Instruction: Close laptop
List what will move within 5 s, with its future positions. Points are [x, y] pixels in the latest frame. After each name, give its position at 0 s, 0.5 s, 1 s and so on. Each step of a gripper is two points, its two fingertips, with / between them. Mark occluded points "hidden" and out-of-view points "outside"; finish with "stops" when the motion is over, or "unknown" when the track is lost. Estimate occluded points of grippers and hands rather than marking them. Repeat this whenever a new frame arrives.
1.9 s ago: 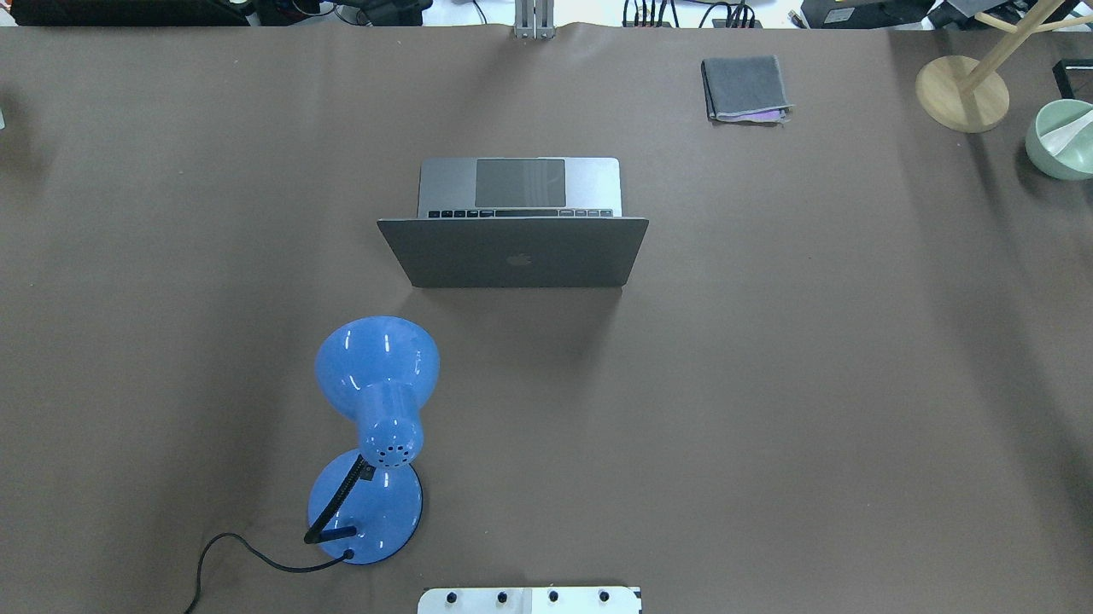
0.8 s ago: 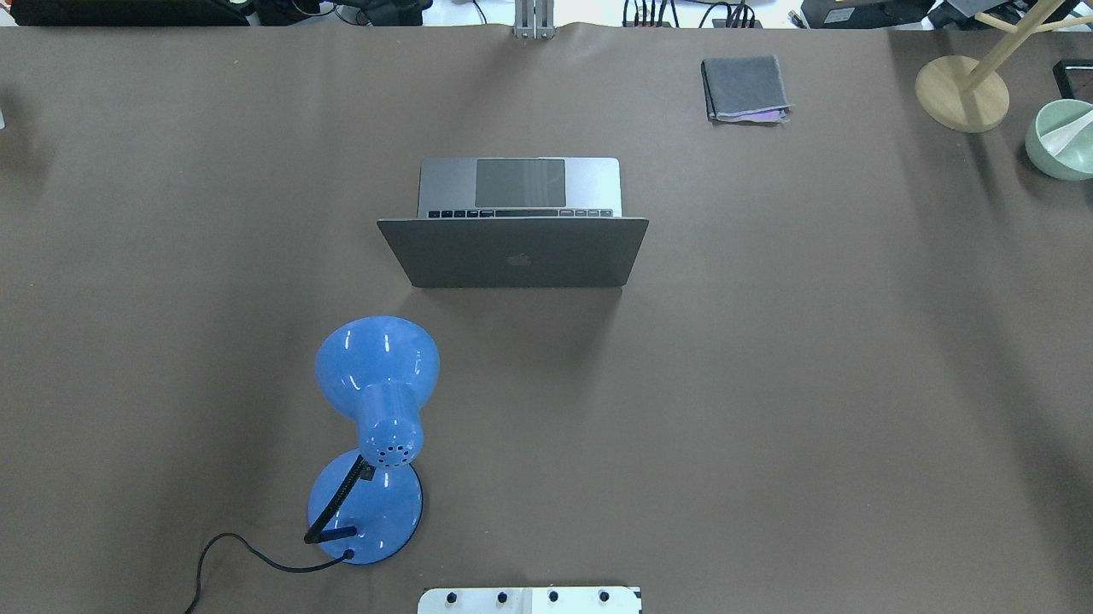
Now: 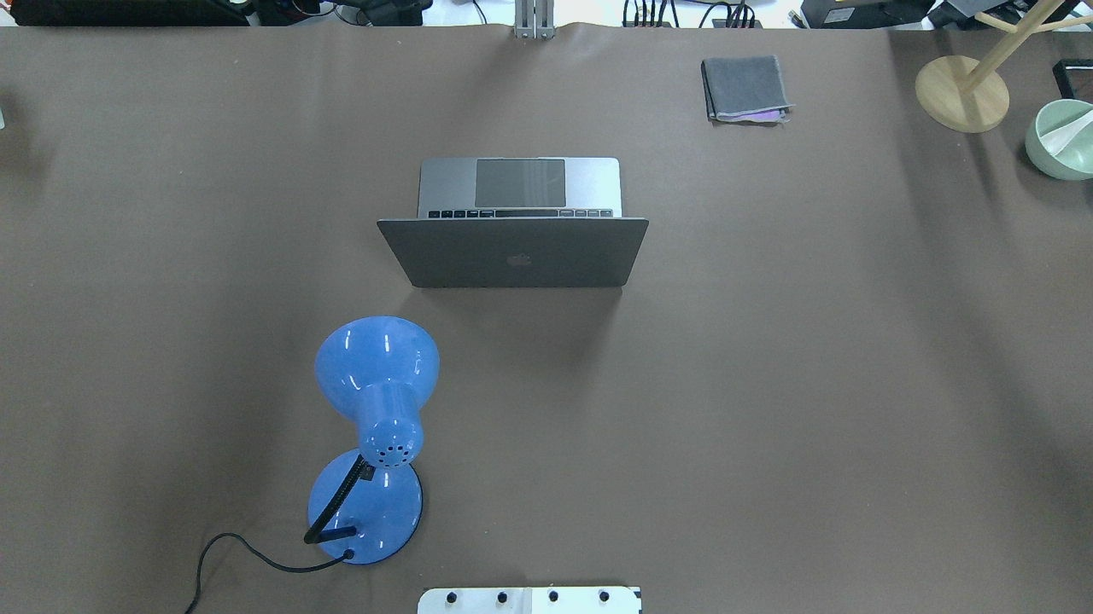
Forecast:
robot's left gripper: outside outside outside outside [106, 173]/[158, 180] [221, 185]/[289, 181] [286, 209]/[361, 204] [340, 241]/[401, 239] [395, 256]/[395, 256] [406, 253]/[406, 253] [420, 246]/[420, 246]
robot's right gripper: outside outside [1054, 200]/outside [902, 211]/[976, 200] [785, 237]/[862, 234] [728, 252]/[807, 252] [676, 280]/[755, 285] [650, 293]/[707, 297] [640, 290]/[640, 290] [609, 270]/[609, 270] [602, 229]/[602, 229]

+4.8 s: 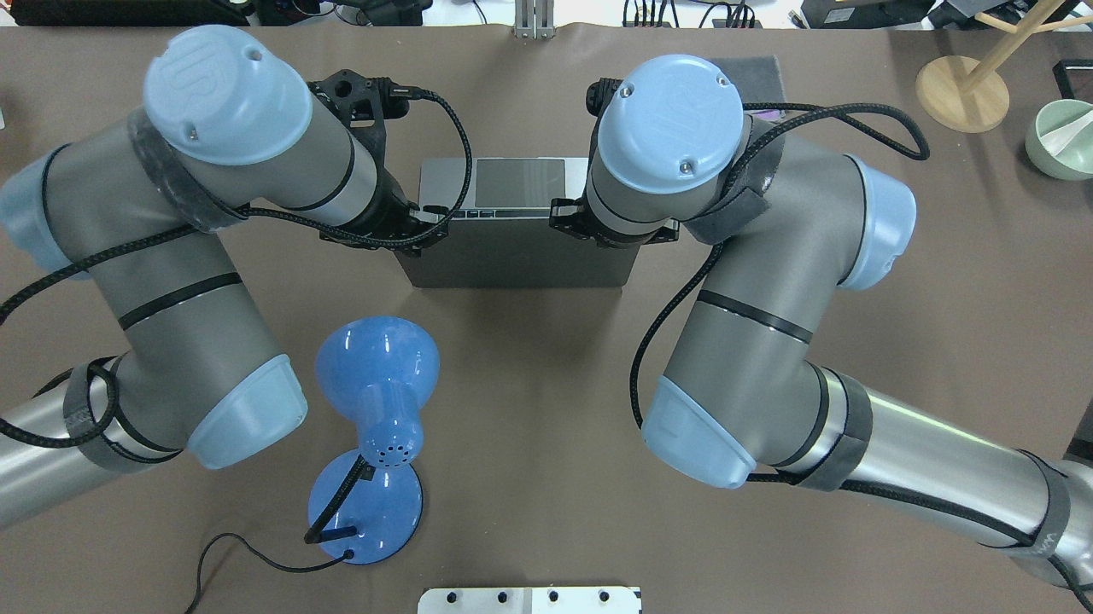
robot's left gripper: [415, 249]/[415, 249] [426, 241]/[426, 241] [425, 202]/[425, 202] [427, 167]/[427, 167] [425, 160]/[425, 160] [429, 152]/[429, 152] [434, 140]/[434, 140] [429, 149]/[429, 149] [433, 163]/[433, 163] [434, 164]/[434, 164] [455, 148]/[457, 148]
robot's right gripper: [603, 241]/[603, 241] [599, 215]/[599, 215] [589, 197]/[589, 197] [586, 170]/[586, 170] [577, 151]/[577, 151] [579, 147]/[579, 147] [577, 148]/[577, 148] [581, 153]/[581, 153] [583, 164]/[583, 164] [580, 163]/[580, 163] [572, 137]/[578, 137]

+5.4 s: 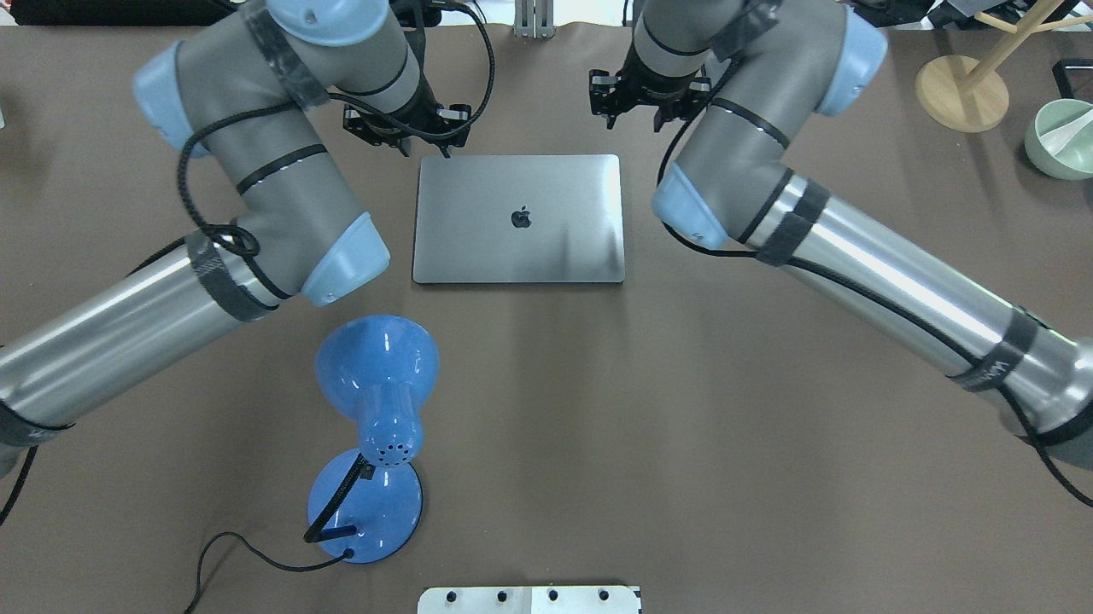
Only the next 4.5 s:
robot's left gripper: [416, 150]/[443, 151] [185, 141]/[269, 161] outside outside outside stops
robot's right gripper: [609, 123]/[650, 125] [813, 140]/[889, 129] [1082, 219]/outside outside outside outside outside outside outside outside

